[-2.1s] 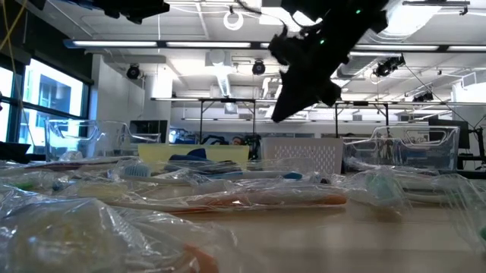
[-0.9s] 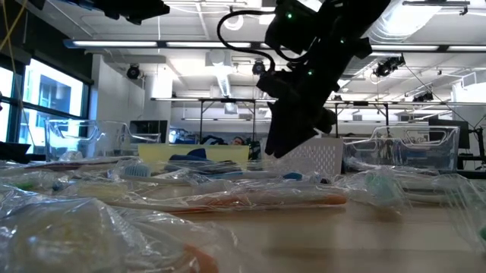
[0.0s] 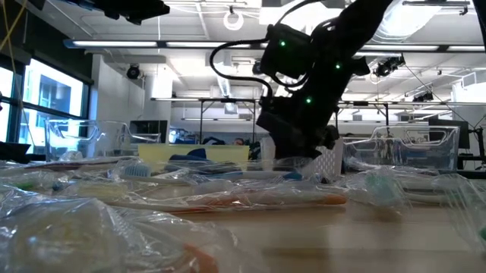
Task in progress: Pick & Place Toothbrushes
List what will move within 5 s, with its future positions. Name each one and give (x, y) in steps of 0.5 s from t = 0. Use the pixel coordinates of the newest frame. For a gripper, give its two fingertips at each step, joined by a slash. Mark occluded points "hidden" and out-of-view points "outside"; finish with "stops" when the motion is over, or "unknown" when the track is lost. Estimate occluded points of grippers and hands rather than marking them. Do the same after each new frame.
dark-bristled toothbrush: (302, 179) (304, 170) (307, 126) (328, 99) (364, 104) (382, 121) (386, 130) (386, 143) (382, 160) stops
robot's right gripper: (280, 177)/(285, 176) (285, 176)/(286, 176) (284, 121)/(284, 121) (330, 83)/(331, 83) (369, 100)/(370, 100) (380, 121)/(381, 121) (384, 129)/(384, 129) (384, 135)/(388, 134) (378, 129)/(387, 129) (336, 91)/(337, 92) (319, 67)/(319, 67)

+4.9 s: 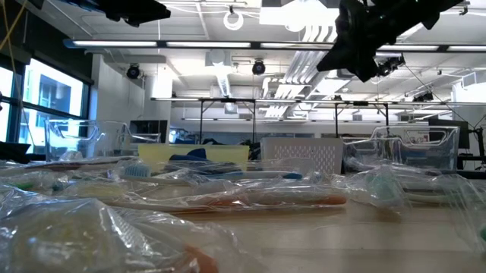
robot's left gripper: (171, 15)/(167, 10) (171, 15)/(167, 10) (171, 20)/(169, 16) (171, 21)/(170, 17) (172, 21)/(170, 16) (170, 11)/(167, 5) (167, 7)/(166, 4) (179, 31)/(179, 31) (147, 74)/(147, 74) (115, 93)/(115, 93) (105, 119)/(100, 113)

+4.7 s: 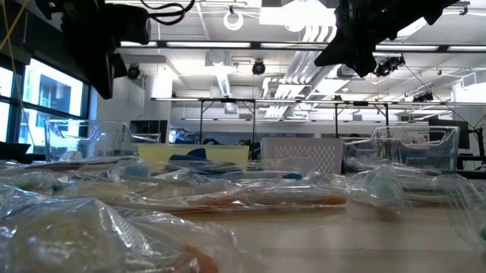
purple and white toothbrush: (70, 165) (70, 165) (67, 165) (64, 166) (64, 166) (87, 149) (158, 97) (226, 43) (253, 19) (269, 11) (273, 13)
robot's left gripper: (109, 97)/(109, 96) (99, 132)/(92, 125) (97, 154)/(91, 148) (88, 165)/(83, 161) (83, 173)/(80, 172) (102, 163)/(101, 163) (191, 94)/(191, 92) (248, 30)/(248, 29) outside outside outside
robot's right gripper: (317, 62)/(317, 62) (318, 64)/(318, 64) (319, 64)/(319, 64) (319, 64)/(319, 64) (319, 64)/(319, 64) (319, 64)/(319, 64) (319, 64)/(319, 64) (319, 63)/(319, 63) (305, 33)/(305, 33) (291, 19)/(291, 19) (285, 12)/(286, 23)

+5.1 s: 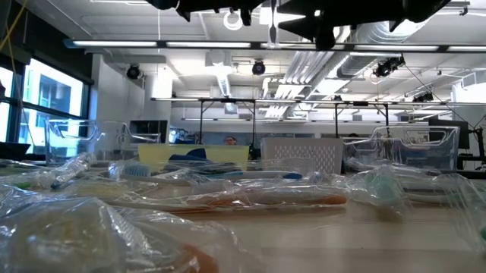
purple and white toothbrush: (273, 14) (277, 15) (277, 15) (277, 16) (277, 17) (322, 42) (360, 72) (390, 111) (393, 137) (395, 163) (395, 163)
robot's left gripper: outside outside outside outside outside outside outside stops
robot's right gripper: (280, 10)/(282, 23) (274, 13)/(276, 22) (275, 17)/(275, 18) (275, 17)/(275, 17) (275, 17)/(275, 18) (308, 39)/(308, 40) (372, 82)/(372, 82) (392, 113)/(393, 113) (400, 132)/(401, 132) (393, 133)/(404, 133) (375, 113)/(385, 115)

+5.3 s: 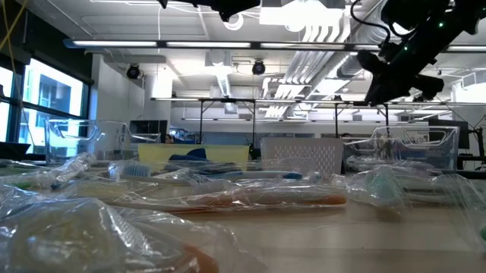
robot's left gripper: (259, 3)/outside (259, 3)/outside (258, 5)/outside outside outside outside outside outside outside stops
robot's right gripper: (368, 101)/(372, 103) (353, 86)/(353, 86) (343, 62)/(343, 62) (339, 37)/(339, 37) (338, 31)/(338, 31) (338, 29)/(338, 29) (336, 9)/(336, 9) (338, 0)/(338, 0) outside outside (344, 10)/(344, 10)

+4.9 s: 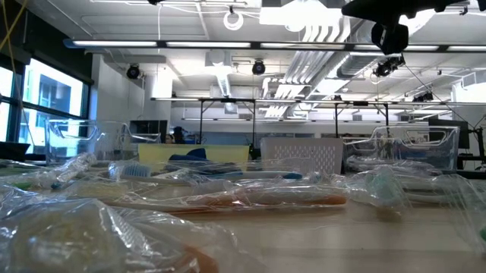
robot's left gripper: outside outside outside (191, 2)/outside (191, 2)/outside (191, 2)/outside (191, 2)/outside (188, 11)/(187, 6) stops
robot's right gripper: (344, 10)/(344, 10) (343, 21)/(343, 21) (328, 27)/(328, 27) outside outside outside outside (313, 64)/(313, 64) (330, 129)/(330, 129) (334, 127)/(334, 127) (329, 131)/(348, 139)

